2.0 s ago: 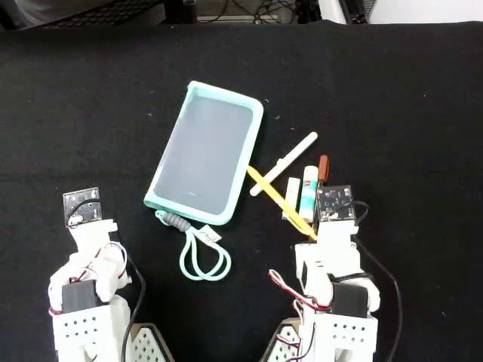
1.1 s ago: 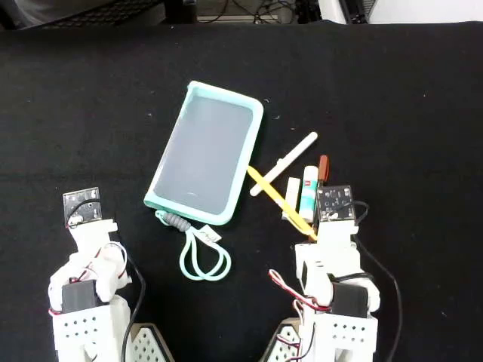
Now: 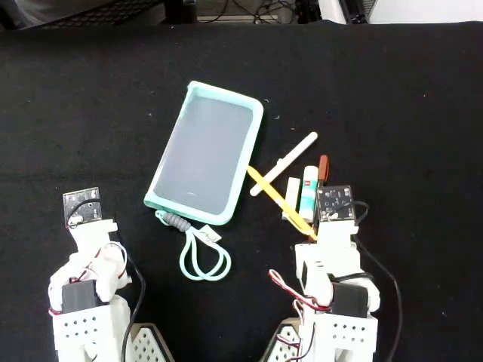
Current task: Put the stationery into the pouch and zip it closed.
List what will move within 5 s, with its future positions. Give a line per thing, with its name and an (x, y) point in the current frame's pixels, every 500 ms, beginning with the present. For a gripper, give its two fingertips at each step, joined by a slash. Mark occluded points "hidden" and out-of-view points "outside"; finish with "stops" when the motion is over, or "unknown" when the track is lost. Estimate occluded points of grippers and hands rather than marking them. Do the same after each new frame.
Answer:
right gripper: (318, 243)/(324, 243) (318, 243)/(324, 243) (318, 243)/(324, 243) (290, 245)/(297, 241) (256, 247)/(264, 238) (232, 248)/(246, 230) (221, 232)/(245, 206) (230, 209)/(261, 164) (223, 236)/(246, 208) (217, 246)/(232, 230) (217, 248)/(226, 239)

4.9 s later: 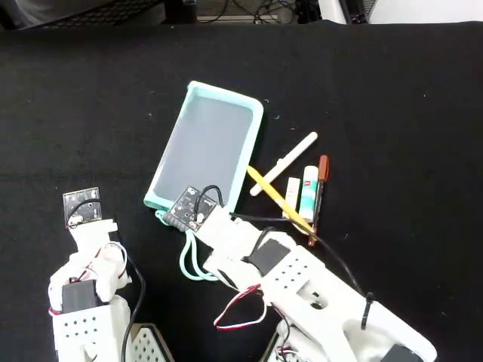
mint zipper pouch: (205, 153) (205, 153) (210, 156) (220, 161) (224, 163) stops
yellow pen: (282, 203) (282, 203) (284, 205) (279, 215) (281, 218) stops
white pen: (284, 164) (284, 164) (284, 164) (293, 163) (298, 161) stops
right gripper: (216, 247)/(226, 237) (222, 252)/(227, 247) (246, 237)/(252, 234) (277, 233)/(283, 230) (279, 233)/(284, 230) (277, 238)/(291, 227) (246, 225)/(272, 203) (255, 236)/(280, 204) (268, 243)/(296, 204) (286, 244)/(323, 205) (296, 240)/(331, 208)

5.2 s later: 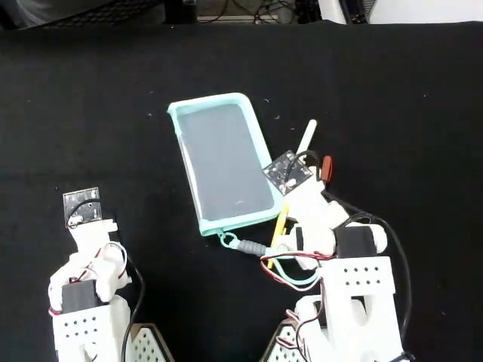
mint zipper pouch: (224, 164) (224, 164) (224, 164) (223, 161) (223, 159) (222, 158) (222, 154) (221, 154) (221, 151) stops
right gripper: (298, 236)/(330, 209) (305, 213)/(333, 198) (264, 227)/(285, 207) (249, 230)/(264, 208) (240, 230)/(249, 208) (233, 228)/(238, 209) (236, 221)/(240, 208) (236, 219)/(241, 206) (234, 218)/(238, 208) stops

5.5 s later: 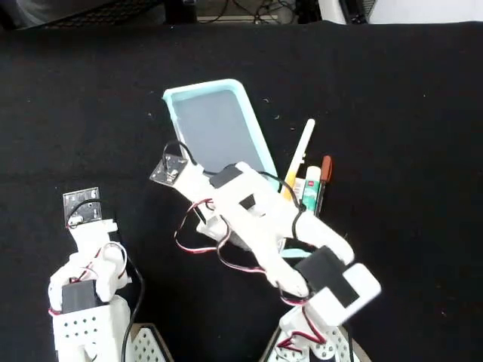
left gripper: (103, 246)/(109, 245) (103, 246)/(109, 245) (103, 246)/(109, 245) (105, 243)/(111, 242) (113, 226)/(121, 227) (134, 212)/(146, 215) (153, 203)/(187, 212) (150, 195)/(204, 210) (157, 191)/(202, 203) (164, 187)/(200, 195) (125, 182)/(165, 177)
right gripper: (231, 215)/(235, 209) (226, 216)/(229, 211) (227, 219)/(230, 213) (218, 209)/(222, 203) (217, 208)/(221, 203) (217, 207)/(221, 202) (217, 207)/(221, 202) (214, 206)/(221, 199) (209, 203)/(220, 191) (204, 200)/(219, 183) (208, 208)/(223, 186)

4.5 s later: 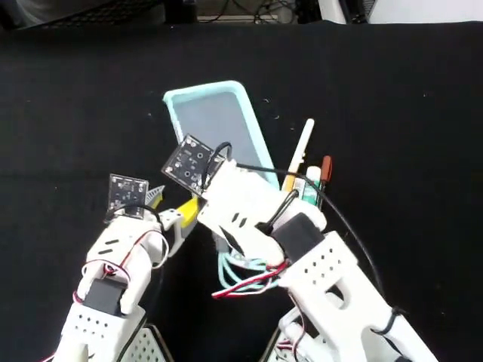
left gripper: (164, 187)/(200, 195) (125, 182)/(165, 177) (114, 182)/(152, 174) (114, 182)/(152, 174) (114, 182)/(152, 174) (114, 182)/(152, 174) (114, 182)/(152, 174) (114, 182)/(152, 174) (114, 182)/(152, 174) (118, 186)/(157, 181) (136, 201)/(178, 206)
right gripper: (204, 200)/(219, 183) (208, 208)/(223, 186) (220, 226)/(235, 205) (219, 226)/(232, 206) (211, 225)/(220, 207) (212, 221)/(219, 206) (217, 217)/(224, 204) (228, 213)/(235, 201) (231, 218)/(237, 209) (232, 216)/(236, 211) (223, 202)/(227, 197)

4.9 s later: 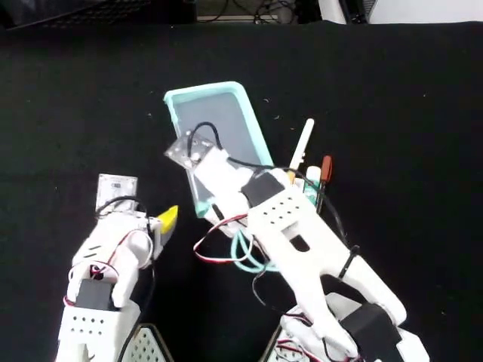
mint zipper pouch: (220, 148) (214, 143) (214, 142) (208, 134) (205, 131) (212, 143) (210, 144) (213, 143) (212, 143) stops
left gripper: (135, 201)/(177, 206) (140, 201)/(183, 206) (149, 186)/(189, 193) (136, 184)/(176, 188) (125, 185)/(166, 186) (124, 195)/(167, 196) (125, 195)/(168, 197) (130, 196)/(174, 200) (131, 196)/(174, 200) (133, 190)/(174, 194) (135, 181)/(174, 188)
right gripper: (226, 204)/(230, 199) (211, 192)/(216, 187) (206, 193)/(211, 188) (198, 192)/(202, 187) (191, 192)/(195, 186) stops

